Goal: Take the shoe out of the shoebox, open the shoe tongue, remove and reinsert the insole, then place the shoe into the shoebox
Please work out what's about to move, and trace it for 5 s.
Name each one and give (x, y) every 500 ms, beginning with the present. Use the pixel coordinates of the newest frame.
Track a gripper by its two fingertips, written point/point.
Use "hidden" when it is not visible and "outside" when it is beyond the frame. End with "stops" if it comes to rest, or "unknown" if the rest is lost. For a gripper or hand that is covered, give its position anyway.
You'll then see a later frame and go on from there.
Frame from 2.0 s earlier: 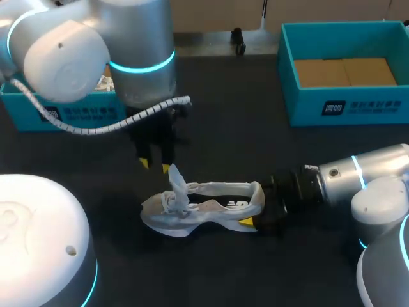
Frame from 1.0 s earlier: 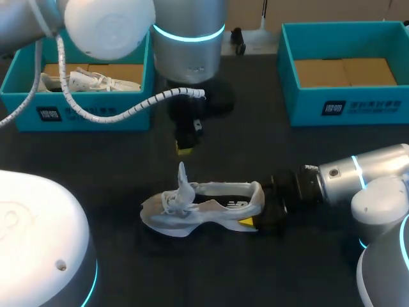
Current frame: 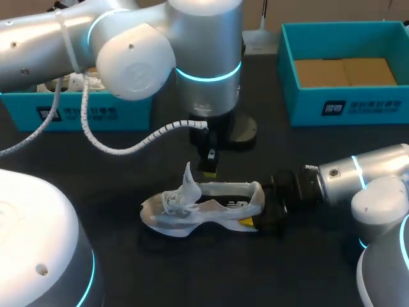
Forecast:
blue and black insole: (204, 207) (204, 207) (204, 207) (204, 207) (204, 207) (204, 207) (204, 209) (204, 208) (204, 207) (204, 205) (203, 199)
robot's left gripper: (211, 175)/(211, 175) (223, 180)/(223, 181) (230, 187)/(230, 188) (229, 198)/(229, 198) (222, 207)/(222, 207) (216, 213)/(216, 214) (219, 209)/(216, 222) (216, 204)/(216, 218) (214, 199)/(214, 210) (214, 200)/(214, 202) (211, 189)/(210, 191)

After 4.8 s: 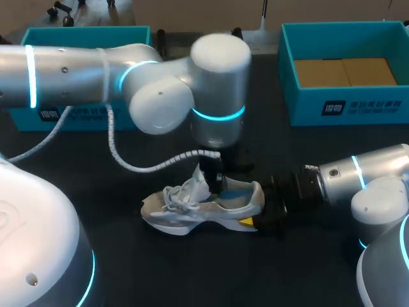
blue and black insole: (204, 201) (202, 195) (209, 192) (215, 192) (221, 195) (223, 194) (224, 193) hidden hidden hidden hidden
robot's left gripper: (212, 193)/(212, 195) (211, 185)/(211, 187) (217, 181)/(217, 183) (231, 179)/(231, 184) (231, 170)/(234, 195) (231, 175)/(233, 196) (239, 179)/(243, 199) (242, 182)/(247, 198) (244, 189)/(247, 197) (245, 192)/(245, 192) (242, 186)/(243, 188)

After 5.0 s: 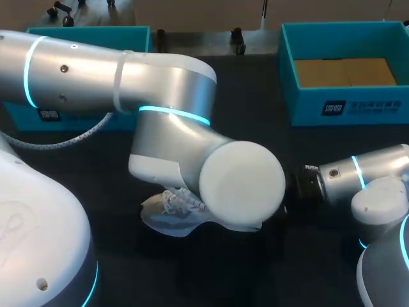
robot's left gripper: (242, 186)/(243, 188) (241, 178)/(246, 190) (241, 180)/(246, 192) (244, 184)/(245, 184) (240, 187)/(240, 188) (235, 185)/(243, 203) (231, 176)/(247, 210) (230, 171)/(248, 205) (227, 175)/(246, 207) (228, 188)/(239, 205) (231, 191)/(241, 205)

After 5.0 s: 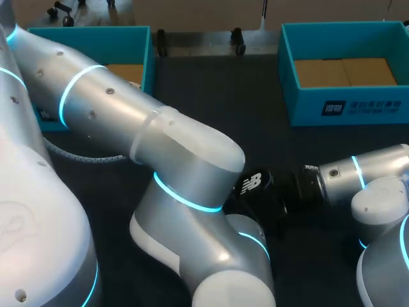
blue and black insole: (225, 194) (225, 194) (225, 193) (225, 193) (225, 192) (225, 191) (225, 191) (224, 190) (223, 189) stops
robot's left gripper: (231, 191)/(241, 205) (229, 186)/(246, 208) (229, 182)/(245, 205) (229, 180)/(245, 202) (230, 180)/(246, 202) (229, 177)/(245, 199) (227, 174)/(242, 194) (231, 178)/(241, 192) (230, 178)/(239, 192) (231, 176)/(238, 188) (233, 179)/(237, 186)

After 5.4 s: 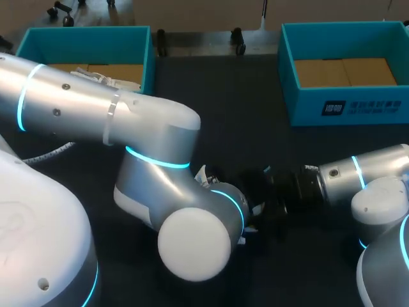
blue and black insole: (225, 188) (240, 168) (257, 145) (273, 121) (284, 92) (292, 61) (263, 56) (257, 64) (251, 63) (230, 69) (228, 68)
robot's left gripper: (240, 184)/(241, 186) (255, 173)/(257, 174) (286, 144)/(288, 146) (304, 106)/(305, 108) (299, 99)/(300, 100) (317, 40)/(318, 41) (286, 30)/(287, 31) (279, 36)/(280, 37) (275, 29)/(275, 30) (246, 35)/(246, 36) (246, 35)/(246, 36)

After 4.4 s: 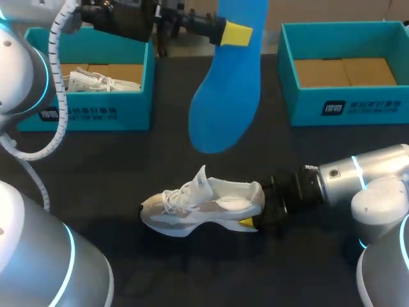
blue and black insole: (230, 69) (228, 68) (226, 67) (226, 67) (226, 67) (226, 67) (227, 71) (227, 71) (225, 61) (215, 44) (197, 33)
robot's left gripper: (250, 35)/(250, 36) (246, 35)/(246, 36) (246, 35)/(246, 36) (246, 35)/(246, 36) (246, 35)/(246, 36) (246, 35)/(246, 36) (246, 35)/(246, 36) (246, 35)/(246, 36) (246, 35)/(246, 35) (230, 2)/(230, 3) outside
robot's right gripper: (239, 222)/(236, 197) (242, 225)/(238, 195) (253, 221)/(250, 191) (265, 208)/(261, 178) (262, 201)/(260, 171) (252, 204)/(251, 171) (248, 207)/(246, 174) (242, 200)/(239, 168) (239, 197)/(235, 165) (238, 193)/(233, 161) (234, 187)/(229, 156)

